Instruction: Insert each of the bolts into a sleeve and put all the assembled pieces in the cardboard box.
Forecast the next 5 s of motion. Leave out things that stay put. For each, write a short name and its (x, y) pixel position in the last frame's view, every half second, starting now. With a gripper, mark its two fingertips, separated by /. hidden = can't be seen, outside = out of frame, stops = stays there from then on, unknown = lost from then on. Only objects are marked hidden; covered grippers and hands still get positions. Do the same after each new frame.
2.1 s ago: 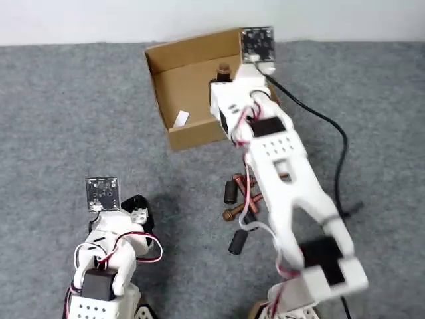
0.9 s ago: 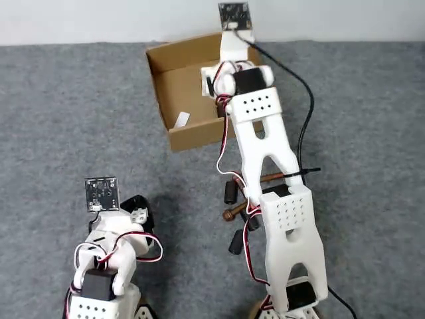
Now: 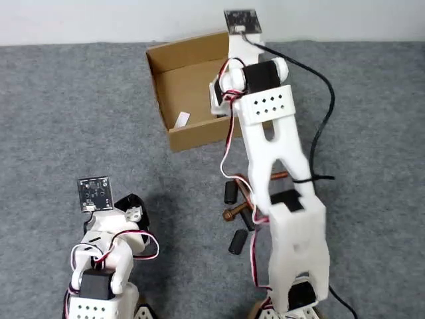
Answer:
black sleeve: (230, 192) (230, 192) (230, 192) hidden hidden hidden (229, 196) (229, 196) (221, 193) (216, 186) (211, 178)
right gripper: (223, 112)/(245, 110) (222, 173)/(244, 170) (215, 187)/(237, 182) (209, 200)/(232, 193) (207, 197)/(230, 190) (213, 196)/(235, 190) (216, 200)/(238, 193) (213, 190)/(236, 187) (208, 192)/(229, 188) (205, 187)/(223, 183) (202, 179)/(218, 175)

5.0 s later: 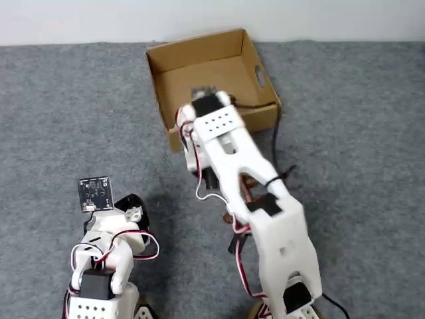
black sleeve: (211, 178) (238, 188) (286, 213) hidden hidden hidden (320, 219) stops
copper bolt: (245, 192) (245, 192) (245, 192) (245, 192) (245, 192) (246, 193) (243, 193) (230, 193) (228, 193) (227, 194) (230, 198)
left gripper: (131, 197)/(136, 197) (131, 197)/(137, 197) (135, 194)/(141, 196) (148, 187)/(155, 189) (179, 187)/(190, 188) (209, 187)/(226, 187) (232, 187)/(253, 186) (221, 185)/(243, 183) (220, 184)/(239, 182) (220, 184)/(235, 184) (225, 184)/(235, 184)
right gripper: (202, 179)/(218, 175) (231, 185)/(246, 185) (284, 213)/(298, 218) (305, 217)/(319, 224) (307, 215)/(322, 224) (309, 213)/(324, 223) stops

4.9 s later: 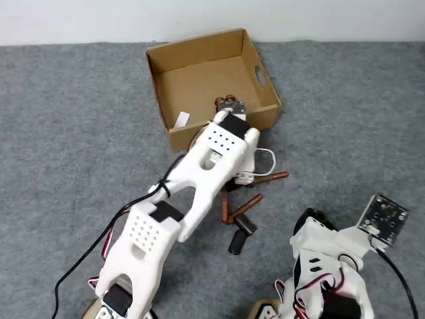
black sleeve: (320, 219) (317, 218) (299, 216) (268, 221) (237, 227) (230, 220) (230, 221) (228, 222) (226, 223) (224, 225) (231, 219)
copper bolt: (225, 201) (243, 189) hidden hidden (200, 174) (204, 186) (212, 193) (215, 201) (217, 210) (219, 219) (231, 215)
left gripper: (220, 187)/(230, 187) (236, 178)/(246, 178) (224, 195)/(233, 197) (206, 179)/(217, 181) (189, 163)/(201, 165) (191, 175)/(205, 177) (203, 181)/(216, 185) (205, 192)/(218, 197) (208, 203)/(221, 209) (208, 209)/(224, 223) (190, 203)/(209, 220)
right gripper: (311, 212)/(327, 222) (308, 212)/(323, 221) (291, 211)/(307, 218) (259, 219)/(276, 219) (227, 227)/(244, 220) (220, 222)/(237, 212) (220, 223)/(238, 213) (219, 224)/(236, 214) (218, 226)/(234, 215) (216, 228)/(232, 216) (223, 220)/(239, 210)

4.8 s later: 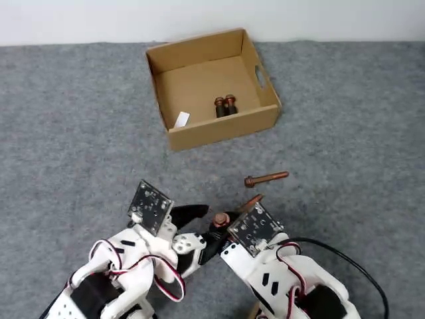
black sleeve: (222, 227) (244, 207) (244, 119) hidden hidden (204, 116) stops
copper bolt: (222, 224) (245, 202) (244, 115) hidden hidden (196, 112) stops
left gripper: (207, 209)/(225, 234) (163, 193)/(185, 199) (148, 195)/(158, 197) (142, 195)/(147, 196) (139, 194)/(144, 195) (135, 194)/(140, 195) (131, 193)/(137, 195) (129, 193)/(135, 195) stops
right gripper: (214, 229)/(230, 217) (235, 205)/(253, 198) (234, 118)/(252, 113) (221, 103)/(236, 97) (209, 119)/(221, 110) (201, 123)/(214, 110) (206, 146)/(219, 131) (219, 180)/(233, 168) (231, 214)/(247, 204) (244, 226)/(260, 218) (258, 222)/(274, 218)

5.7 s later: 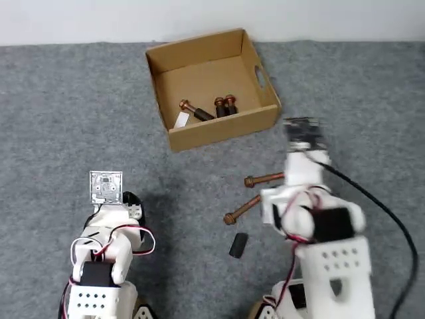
copper bolt: (243, 209) (243, 209) (243, 209) (243, 209) (244, 210) (242, 204) (219, 188) (190, 180) (185, 184) (189, 192) (189, 192)
left gripper: (126, 193)/(131, 195) (135, 193)/(140, 195) (164, 182)/(171, 185) (206, 192)/(217, 200) (234, 203)/(247, 215) (235, 202)/(245, 210) (215, 193)/(224, 193) (191, 188)/(198, 180) (182, 190)/(198, 186) (181, 191)/(203, 200) (194, 179)/(191, 208)
right gripper: (276, 217)/(292, 217) (312, 216)/(327, 221) (322, 216)/(337, 223) stops

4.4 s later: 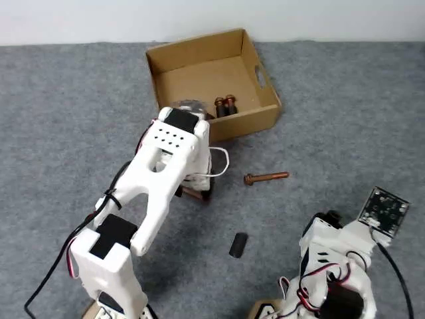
black sleeve: (333, 219) (333, 219) (333, 219) (333, 219) (333, 219) (332, 217) (303, 211) (282, 213) (244, 224) (228, 234) (228, 233)
copper bolt: (189, 192) (189, 192) (189, 192) (188, 195) hidden hidden hidden (197, 193) (182, 179) (203, 196) (215, 207)
left gripper: (178, 194)/(207, 198) (193, 178)/(190, 209) (197, 183)/(194, 205) (199, 190)/(199, 201) (222, 185)/(223, 195) (214, 197)/(220, 205) (205, 203)/(214, 208) (191, 191)/(203, 193) (174, 171)/(188, 174) (192, 187)/(209, 191) (204, 197)/(220, 202)
right gripper: (323, 215)/(339, 223) (323, 215)/(339, 223) (323, 215)/(339, 223) (323, 215)/(339, 223) (323, 215)/(339, 223) (322, 213)/(339, 221) (293, 210)/(310, 214) (273, 213)/(291, 214) (236, 227)/(252, 223) (220, 238)/(236, 229) (219, 237)/(236, 229)

